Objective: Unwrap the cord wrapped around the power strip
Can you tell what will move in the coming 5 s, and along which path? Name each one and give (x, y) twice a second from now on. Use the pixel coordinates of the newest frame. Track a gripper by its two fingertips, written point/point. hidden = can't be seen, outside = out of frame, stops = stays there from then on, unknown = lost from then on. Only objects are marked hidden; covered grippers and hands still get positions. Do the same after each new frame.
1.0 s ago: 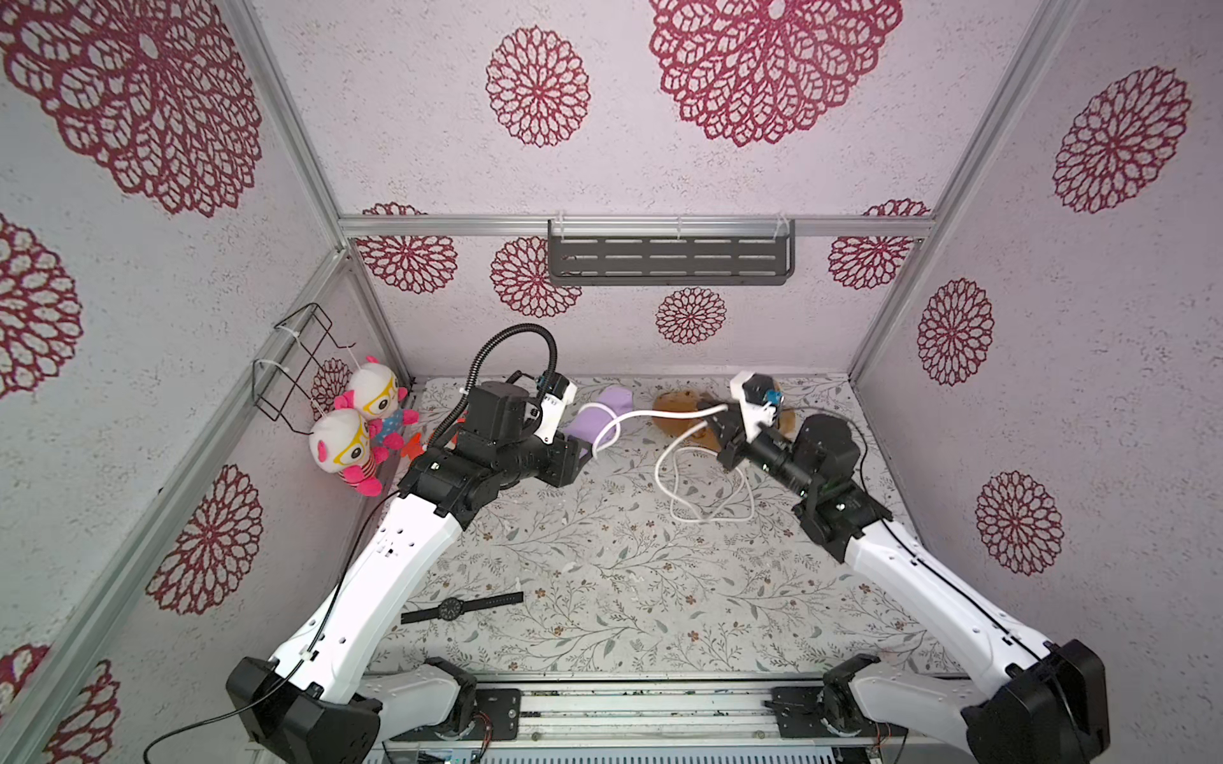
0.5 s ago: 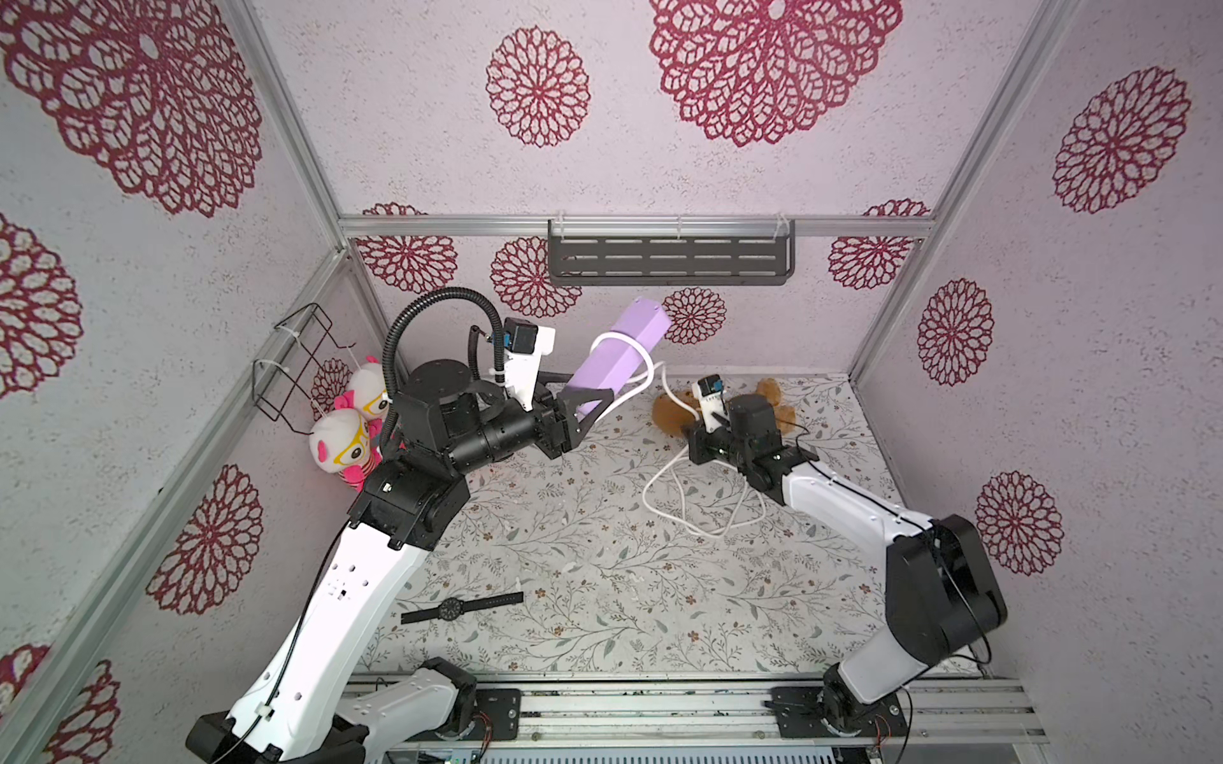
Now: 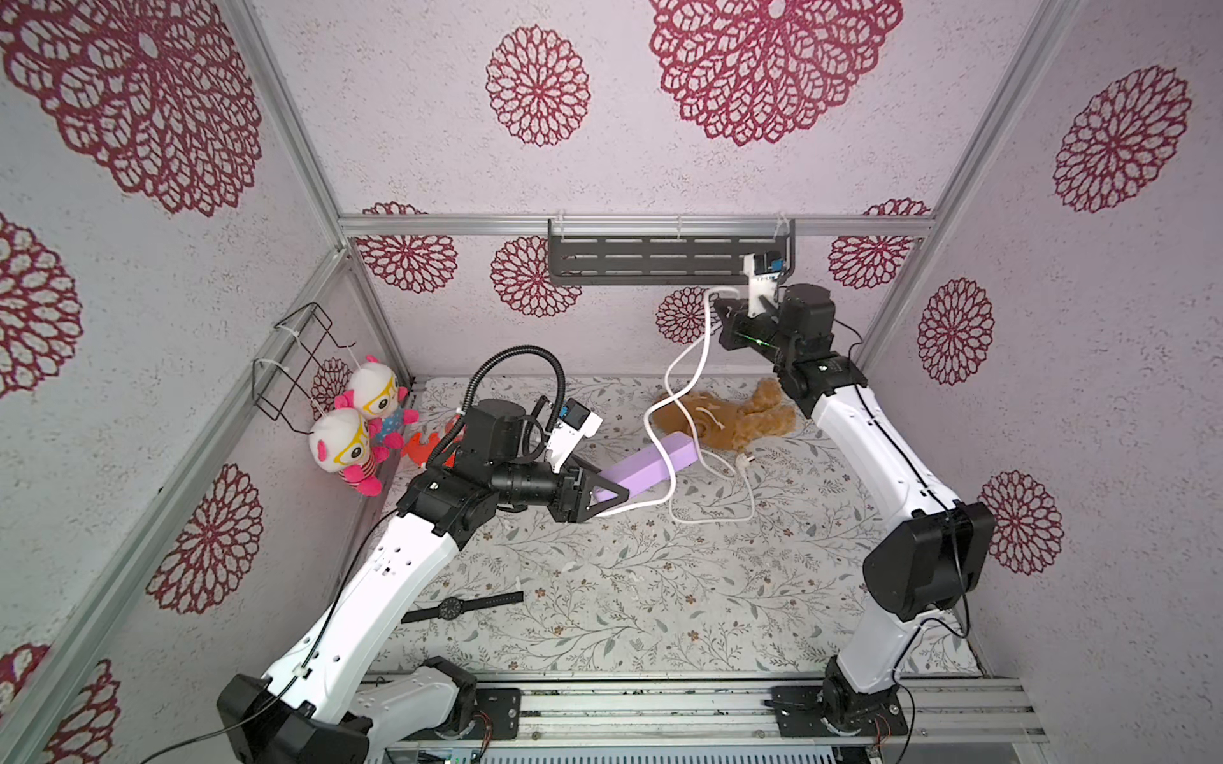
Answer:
purple power strip: (640, 470) (568, 401) (472, 330) (397, 403) (417, 451) (424, 460) (416, 464) (353, 459) (399, 448) (472, 435) (477, 440)
white power cord: (688, 428) (671, 475) (649, 485) (646, 508) (648, 510) (648, 510) (648, 508) (658, 506) (667, 503) stops
robot's left gripper: (613, 482)/(626, 495) (546, 429)/(570, 431) (470, 341)/(493, 326) (424, 438)/(440, 413) (431, 483)/(446, 459) (440, 490)/(455, 466) (421, 495)/(437, 470) (351, 486)/(365, 456) (470, 431)/(488, 409) (482, 437)/(499, 415) (483, 447)/(499, 425)
robot's right gripper: (716, 302)/(719, 302) (760, 437)/(763, 437) (672, 520)/(693, 509) (732, 457)/(770, 460) (747, 487)/(774, 495) (748, 495)/(768, 500) (777, 486)/(780, 487) (893, 417)/(896, 418) (839, 425)/(841, 427) (814, 453)/(849, 469) (623, 483)/(641, 456)

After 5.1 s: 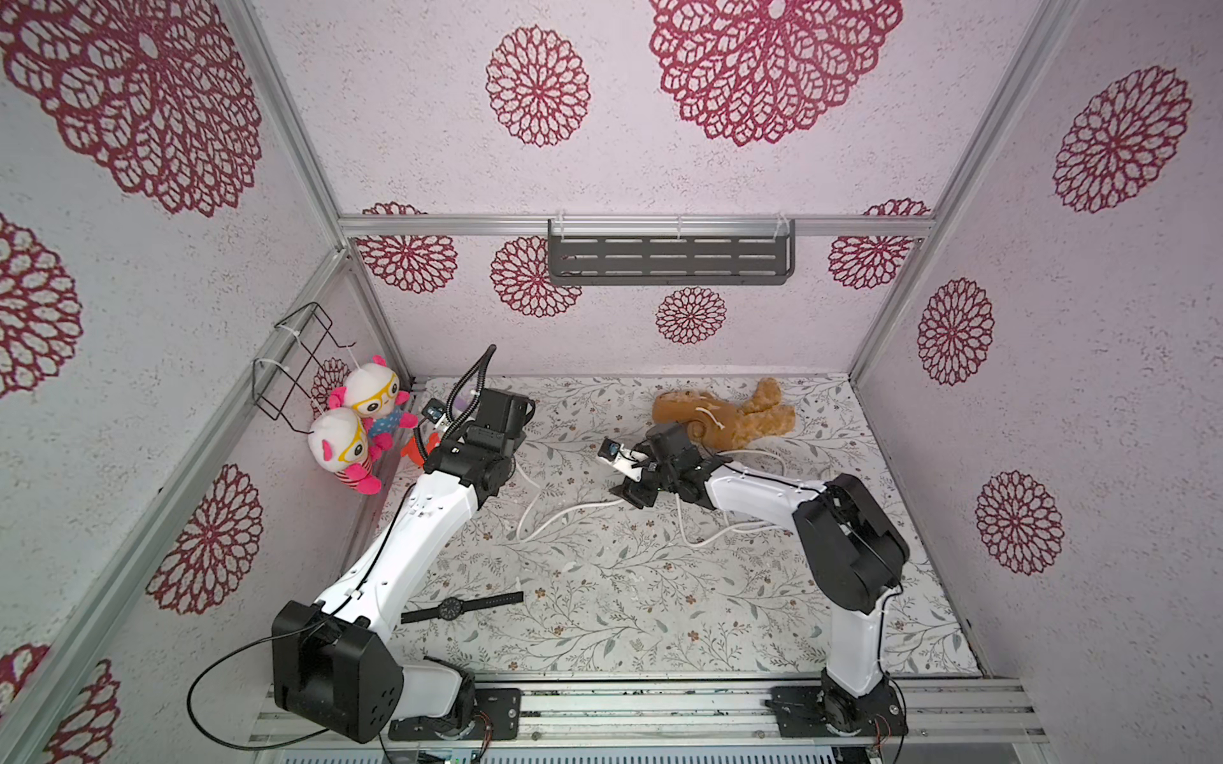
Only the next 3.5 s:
purple power strip: (478, 441) (481, 447) (496, 459) (510, 472) (495, 478) (499, 469) (508, 456) (508, 455)
robot's left gripper: (481, 450)/(498, 428) (486, 465)/(501, 441) (515, 503)/(526, 481) (497, 505)/(518, 463) (399, 486)/(439, 450) (420, 493)/(469, 480) (427, 481)/(474, 471) (424, 479)/(472, 468)
robot's right gripper: (612, 490)/(623, 461) (597, 522)/(598, 498) (649, 482)/(666, 451) (706, 483)/(735, 463) (784, 476)/(822, 478) (797, 485)/(835, 491) (802, 484)/(852, 496) (802, 482)/(852, 494)

